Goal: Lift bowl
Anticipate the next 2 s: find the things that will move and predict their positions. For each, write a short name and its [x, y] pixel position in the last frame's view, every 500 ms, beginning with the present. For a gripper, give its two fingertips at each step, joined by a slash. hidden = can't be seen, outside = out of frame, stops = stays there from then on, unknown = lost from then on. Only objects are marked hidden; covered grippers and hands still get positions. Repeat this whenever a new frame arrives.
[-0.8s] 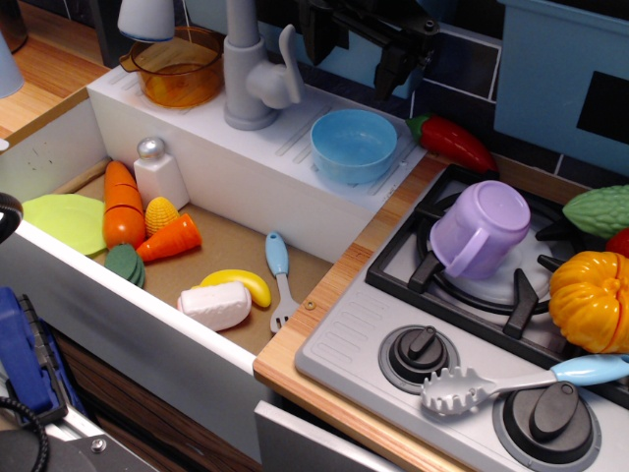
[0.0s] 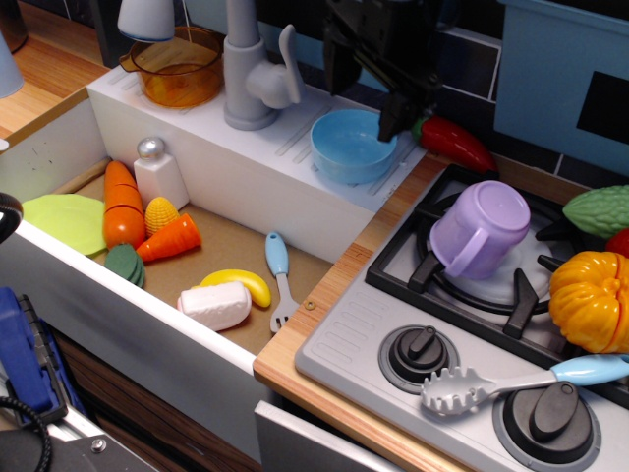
blue bowl: [354, 147] [353, 147] [352, 147] [331, 148] [339, 129]
black gripper: [333, 95]/[384, 142] [340, 135]/[385, 178] [334, 162]/[374, 204] [339, 166]/[355, 187] [358, 148]/[370, 167]

